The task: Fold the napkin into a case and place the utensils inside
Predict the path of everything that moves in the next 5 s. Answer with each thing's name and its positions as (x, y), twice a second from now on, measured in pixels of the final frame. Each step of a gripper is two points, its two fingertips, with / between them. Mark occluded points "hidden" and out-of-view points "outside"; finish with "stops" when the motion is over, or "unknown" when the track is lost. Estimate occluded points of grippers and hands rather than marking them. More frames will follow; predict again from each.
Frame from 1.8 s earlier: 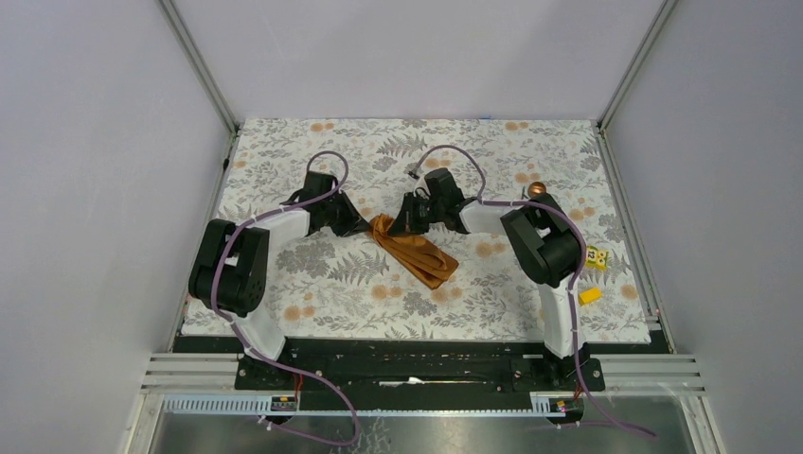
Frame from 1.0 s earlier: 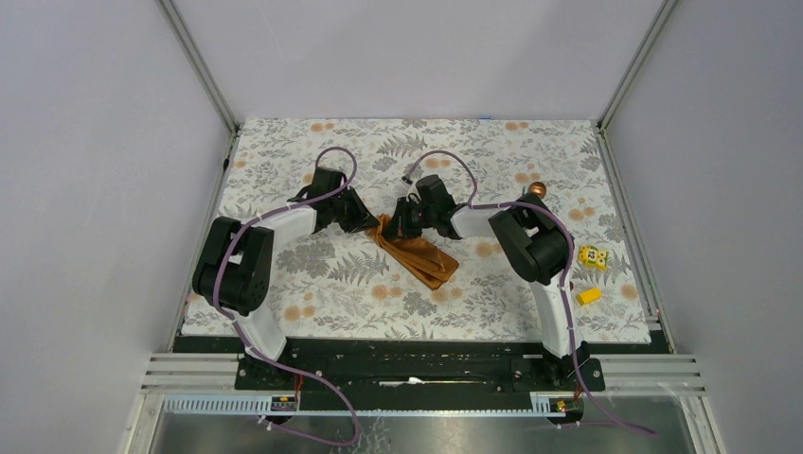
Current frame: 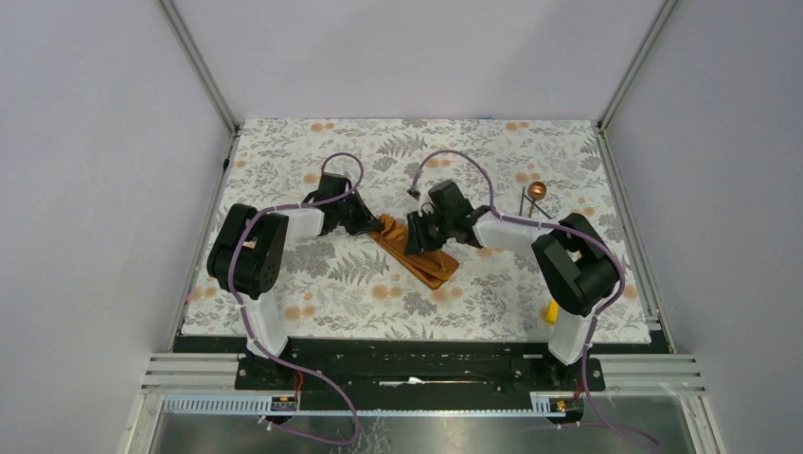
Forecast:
orange cloth napkin: (415, 252) (414, 253) (414, 254) (410, 257) (394, 262) (387, 261) (398, 257) (403, 254) stops
robot's left gripper: (381, 226)/(381, 226) (380, 227)/(380, 227) (380, 227)/(380, 227) (379, 228)/(379, 228) (356, 214)/(365, 208) (330, 190)/(343, 182) (364, 216)/(372, 210) (394, 226)/(394, 226) (395, 216)/(399, 213) (395, 210)/(395, 210) (397, 208)/(397, 208)
robot's right gripper: (405, 253)/(411, 251) (404, 271)/(421, 261) (400, 267)/(418, 250) (408, 267)/(416, 259) (399, 269)/(399, 269) (382, 264)/(382, 264) (416, 247)/(426, 252) (418, 281)/(421, 280) (418, 278)/(423, 277) (409, 274)/(417, 273) (403, 262)/(414, 260)

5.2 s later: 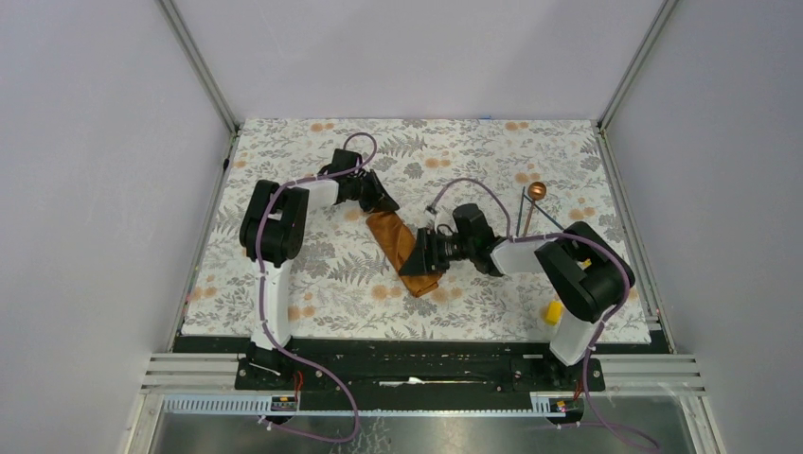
orange cloth napkin: (403, 252) (403, 252) (403, 252) (403, 252) (396, 250) (389, 248) (383, 248) (379, 249) (372, 255) (367, 256) (364, 257)
robot's left gripper: (397, 207)/(398, 206) (390, 198)/(400, 191) (369, 246)/(377, 241) (369, 244)/(377, 239) (363, 235)/(373, 230) (365, 246)/(371, 241) (357, 277)/(362, 272) (370, 289)/(371, 288) (349, 304)/(354, 300) (340, 283)/(350, 273) (340, 298)/(340, 298)
robot's right gripper: (399, 273)/(410, 273) (414, 261)/(428, 261) (430, 268)/(440, 269) (433, 271)/(436, 272) (432, 209)/(433, 209) (431, 245)/(433, 245) (412, 265)/(419, 267) (398, 279)/(398, 280) (380, 287)/(386, 290) (377, 290)/(379, 291) (365, 292)/(369, 293)

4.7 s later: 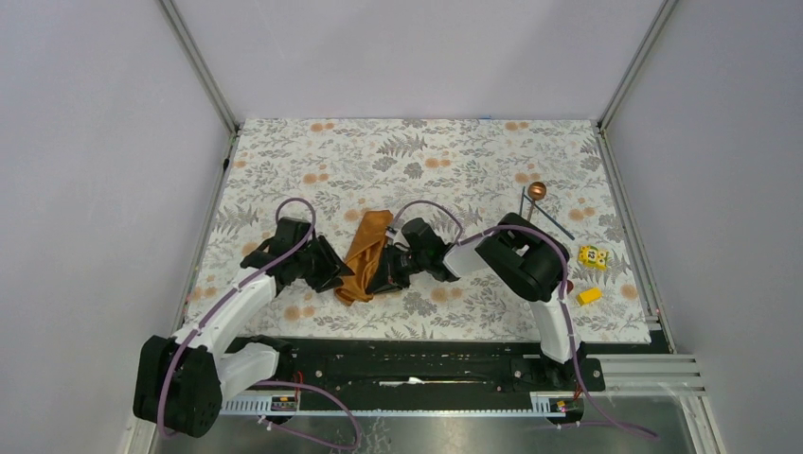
orange cloth napkin: (365, 257) (362, 257) (354, 259) (341, 254) stops
robot's left gripper: (342, 281)/(352, 273) (338, 298)/(339, 297) (325, 280)/(337, 268) (307, 276)/(326, 255) (326, 281)/(333, 272) (334, 276)/(334, 275) (322, 284)/(323, 283) (315, 273)/(319, 267) (307, 279)/(319, 264) (331, 225)/(351, 214) (348, 227)/(369, 222)
robot's right gripper: (366, 292)/(368, 292) (370, 289)/(376, 291) (367, 291)/(374, 294) (321, 286)/(328, 289) (370, 237)/(383, 238) (354, 222)/(364, 225) (361, 237)/(371, 240) (360, 231)/(370, 234) (366, 236)/(379, 239) (501, 170)/(526, 179) (529, 209)/(537, 211)

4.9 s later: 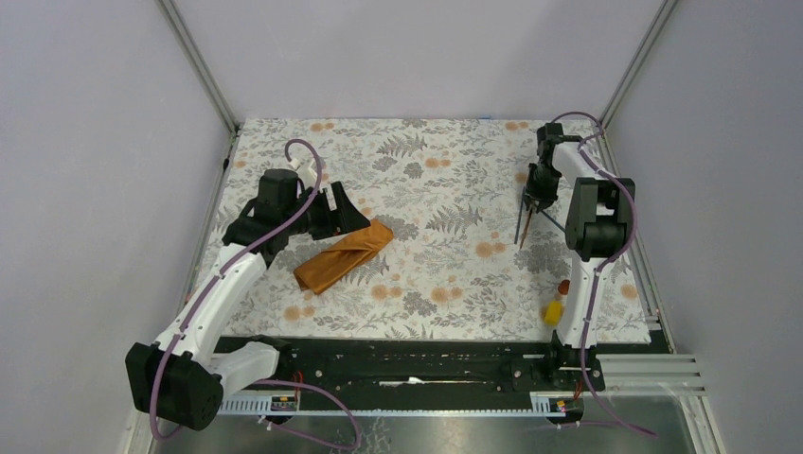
copper spoon: (531, 213) (532, 214) (492, 226) (436, 242) (420, 256) (419, 259) (416, 258) (376, 248) (354, 241) (362, 237) (364, 239)
robot's left gripper: (348, 227)/(369, 222) (351, 226)/(371, 221) (353, 223)/(374, 217) (372, 237)/(387, 227) (363, 249)/(379, 240) (373, 251)/(383, 245) (381, 249)/(382, 249) (324, 249)/(324, 249) (321, 249)/(321, 249) (334, 247)/(334, 247) (310, 236)/(334, 225)
robot's right gripper: (529, 209)/(537, 211) (533, 212)/(535, 212) (517, 186)/(519, 185) (419, 246)/(419, 245) (415, 258)/(415, 257) (414, 262)/(414, 260) (410, 261)/(410, 260) (385, 248)/(405, 228) (405, 210)/(416, 217) (396, 214)/(398, 217) (395, 218)/(395, 218)

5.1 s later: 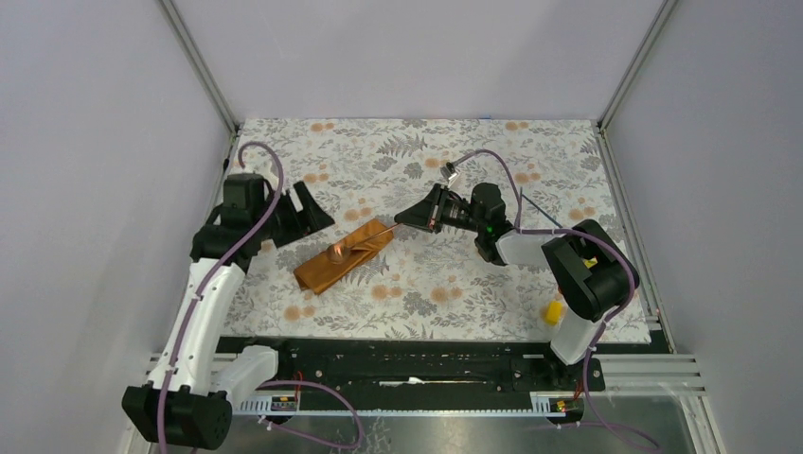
copper spoon: (364, 241) (365, 245) (365, 246) (365, 247) (359, 251) (320, 273) (307, 278) (319, 271) stops
robot's left gripper: (309, 231)/(334, 220) (367, 233)/(380, 241) (371, 237)/(378, 243) (374, 242)/(378, 245) (376, 246)/(376, 246) (320, 272)/(320, 272) (311, 279)/(311, 279) (319, 271)/(319, 271) stops
robot's right gripper: (395, 218)/(395, 218) (393, 223)/(393, 223) (392, 223)/(392, 223) (392, 224)/(392, 224) (392, 223)/(393, 224) (409, 221)/(418, 228) (411, 227)/(420, 233) (410, 226)/(417, 233) (411, 228)/(422, 237) (425, 222)/(439, 233) (425, 222)/(439, 233)

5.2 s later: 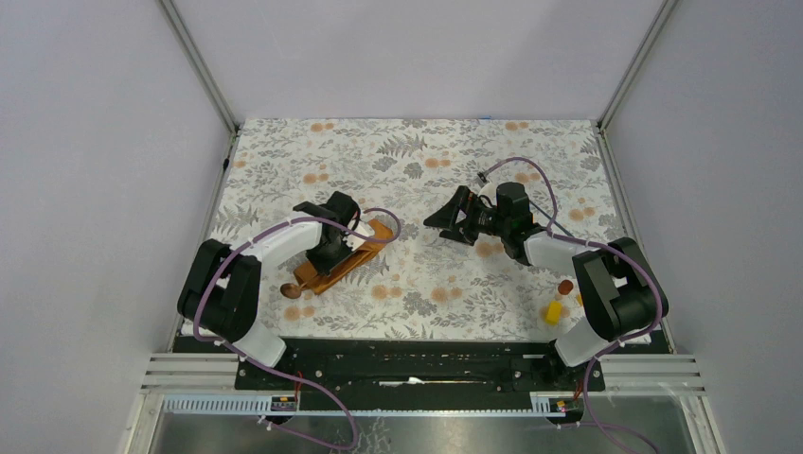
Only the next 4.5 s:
copper spoon: (321, 272) (327, 265) (335, 258) (340, 255) (344, 252) (349, 251) (351, 249) (355, 246) stops
robot's left gripper: (322, 274)/(322, 274) (327, 267)/(327, 267) (335, 257)/(335, 257) (339, 253)/(339, 253) (343, 250)/(343, 250) (350, 249)/(350, 249) (350, 250)/(350, 250) (354, 244)/(354, 244) (355, 241)/(355, 241) (349, 239)/(353, 245)
robot's right gripper: (425, 222)/(439, 233) (425, 222)/(439, 233) (425, 222)/(439, 233) (425, 222)/(439, 233) (425, 222)/(439, 232) (421, 227)/(431, 236) (399, 227)/(406, 233) (398, 233)/(399, 234) stops

